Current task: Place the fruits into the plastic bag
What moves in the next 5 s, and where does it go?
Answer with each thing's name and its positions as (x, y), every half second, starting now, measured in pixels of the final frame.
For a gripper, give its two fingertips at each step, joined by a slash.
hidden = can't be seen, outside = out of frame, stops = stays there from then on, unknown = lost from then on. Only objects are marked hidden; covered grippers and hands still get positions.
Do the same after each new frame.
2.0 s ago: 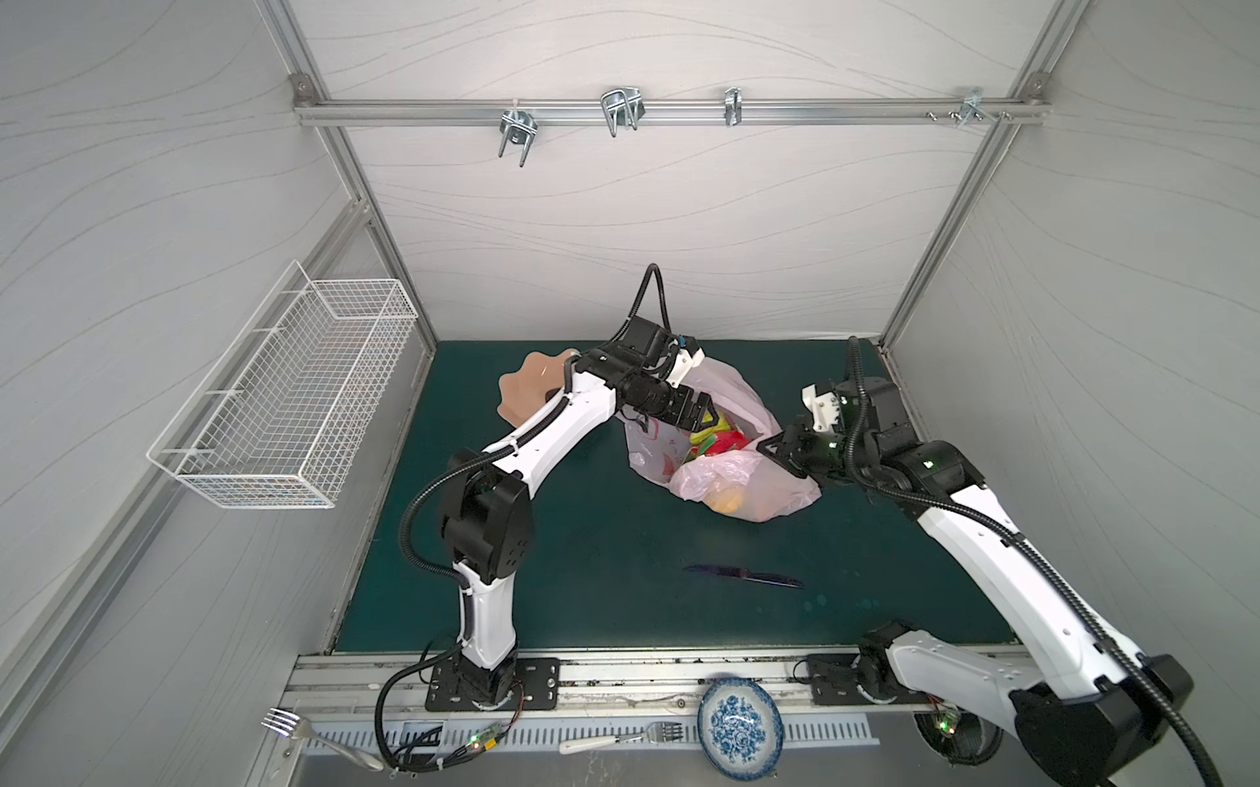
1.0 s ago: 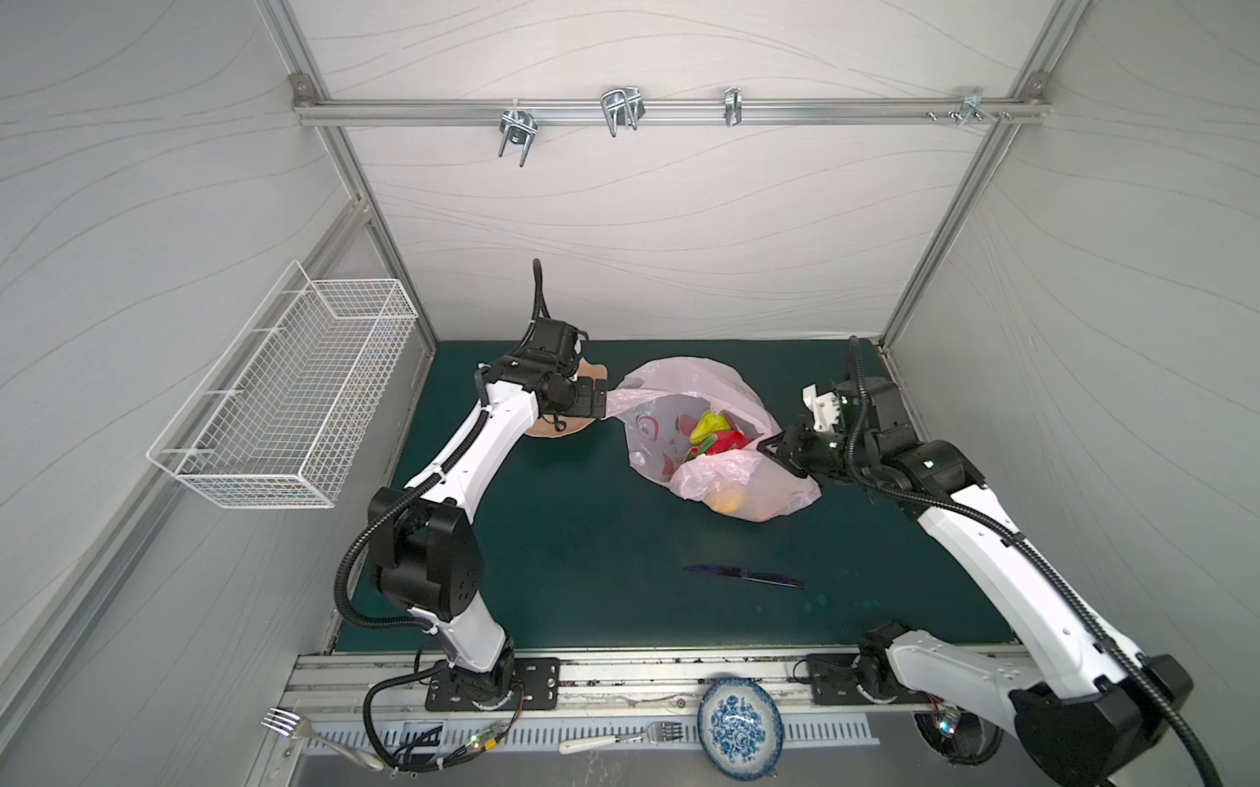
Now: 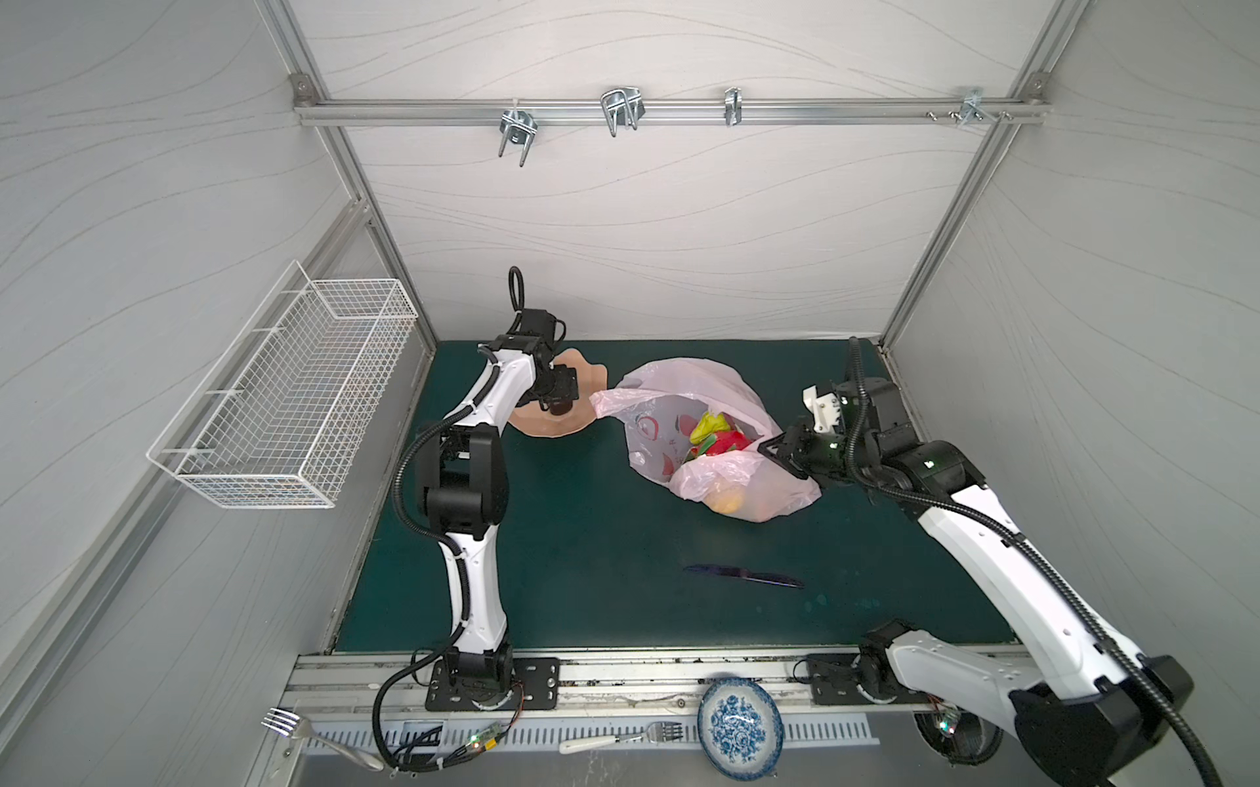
robot's left gripper: (530, 399)/(569, 394) (536, 396)/(571, 390) (539, 406)/(571, 400) (544, 410)/(567, 407) (545, 413)/(567, 409) (545, 399)/(567, 396) (543, 383)/(566, 380) (548, 416)/(573, 415) (589, 469)/(612, 478) (608, 486)/(628, 499) (614, 479)/(633, 493)

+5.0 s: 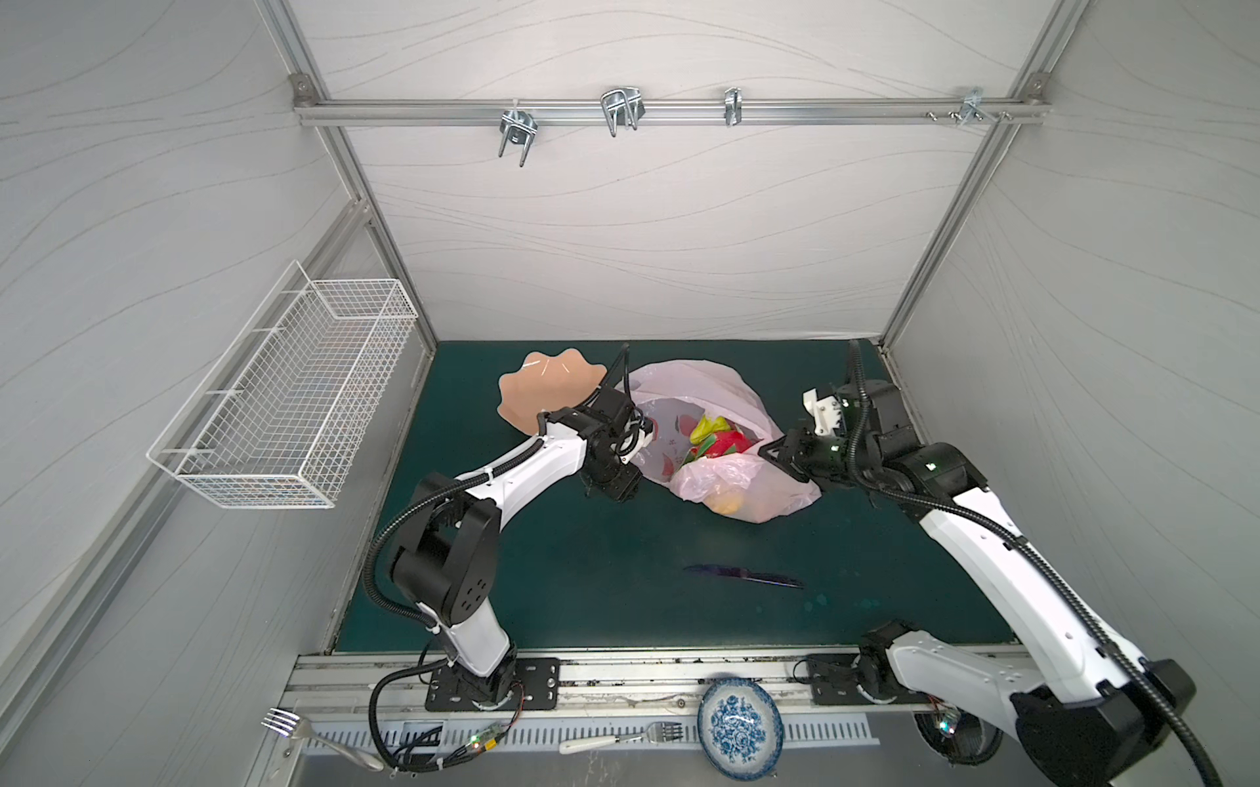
robot's left gripper: (613, 480)/(633, 494) (629, 447)/(648, 462) (641, 429)/(659, 443) (661, 426)/(679, 439) (685, 433)/(705, 443) (704, 438)/(728, 446) (703, 429)/(736, 440) (695, 420)/(731, 429) (664, 429)/(698, 441) (620, 414)/(659, 434) (623, 395)/(652, 430)

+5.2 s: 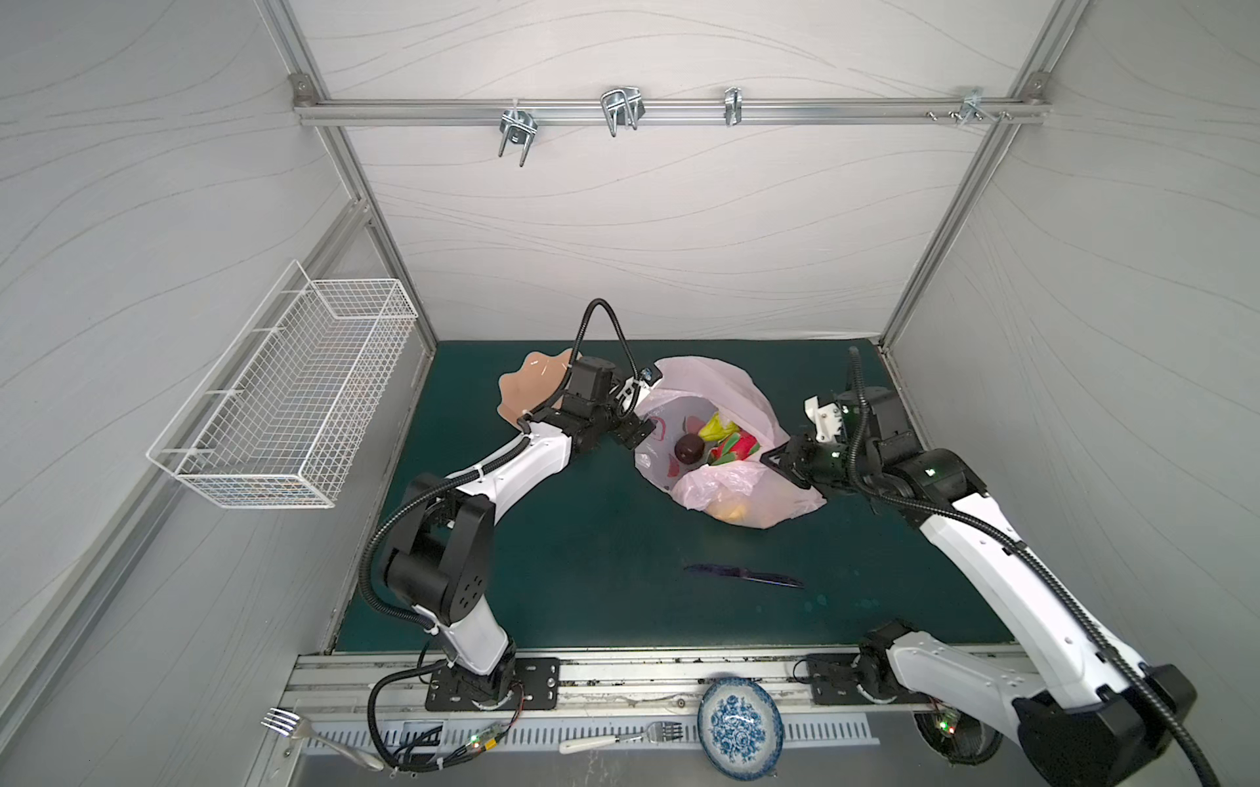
pink plastic bag: (722, 443) (722, 445) (717, 447) (713, 448) (713, 447) (713, 445) (713, 445) (713, 445) (710, 433) (704, 411) (692, 400)
dark purple plum: (689, 449) (689, 449) (689, 449) (689, 449) (689, 449) (689, 449) (689, 449) (689, 449) (688, 440) (686, 423) hidden
red and green dragon fruit: (732, 449) (736, 449) (719, 460) (719, 462) hidden hidden hidden hidden hidden (695, 437) hidden
round yellow fruit: (730, 508) (730, 508) (724, 521) hidden hidden hidden hidden hidden hidden (724, 474) (712, 453)
robot's left gripper: (627, 388)/(654, 422) (645, 389)/(646, 390) (649, 399)/(650, 400) (649, 407)/(649, 408) (651, 407)/(652, 408) (653, 407)/(653, 408) (652, 406)/(653, 406) (652, 404)/(652, 405) (650, 406)/(651, 406) (636, 348)/(637, 349) (610, 293)/(611, 293)
robot's right gripper: (762, 459)/(763, 459) (766, 457)/(767, 457) (767, 449)/(792, 473) (738, 524)/(768, 553) (686, 521)/(722, 554) (677, 505)/(710, 540) (664, 495)/(697, 531) (659, 497)/(691, 533) (673, 509)/(675, 512) (712, 451)/(713, 452) (778, 372)/(778, 373)

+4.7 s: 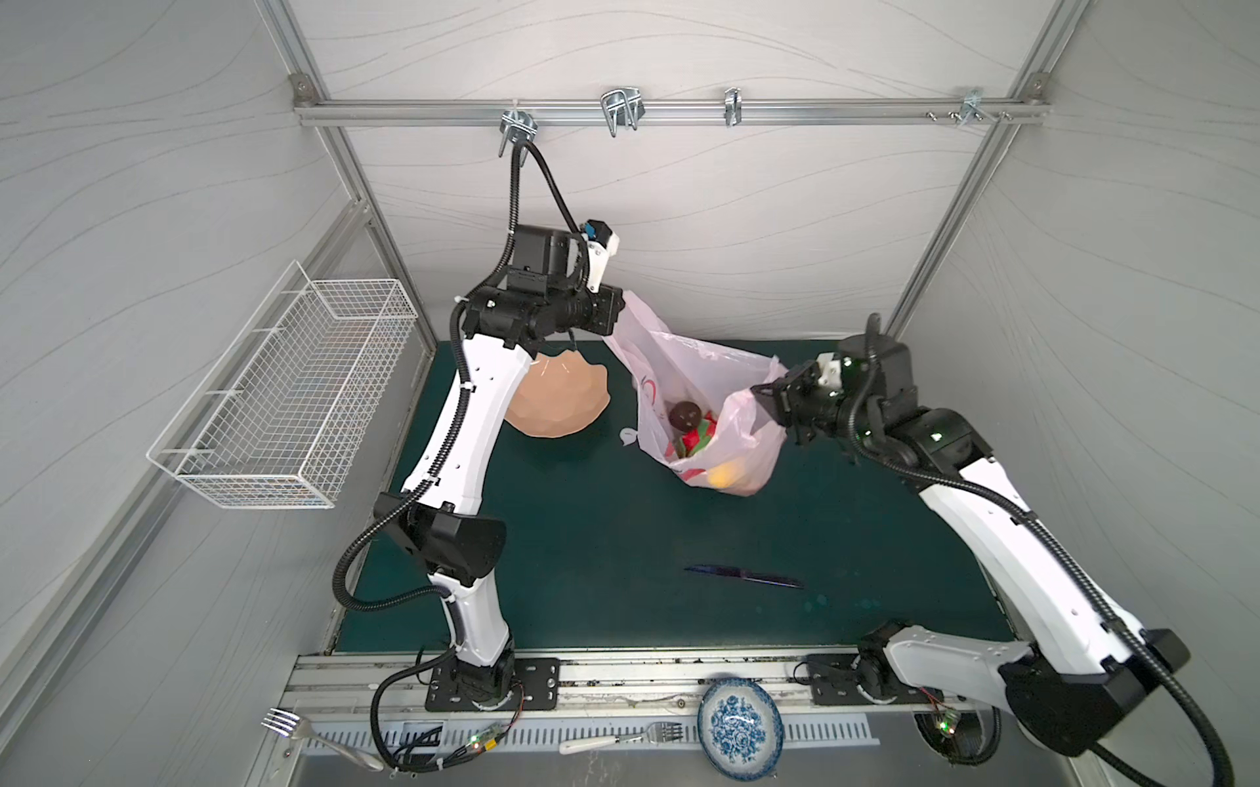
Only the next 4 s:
yellow-green fruit: (709, 419) hidden hidden (656, 437) hidden hidden hidden hidden hidden
round yellow fruit: (724, 474) (702, 435) (711, 421) stops
robot's left gripper: (622, 303)/(622, 303) (609, 297)/(610, 297) (609, 316)/(610, 316) (599, 327)/(631, 329) (512, 359)/(566, 347) (491, 450)/(545, 439) (475, 466)/(523, 454) (498, 465)/(542, 460) (502, 445)/(546, 442)
robot's right gripper: (750, 390)/(751, 392) (770, 371)/(770, 372) (780, 357)/(780, 358) (794, 347)/(796, 377) (851, 338)/(876, 379) (850, 417)/(896, 445) (844, 460)/(893, 476) (809, 457)/(855, 463) (803, 439)/(850, 444)

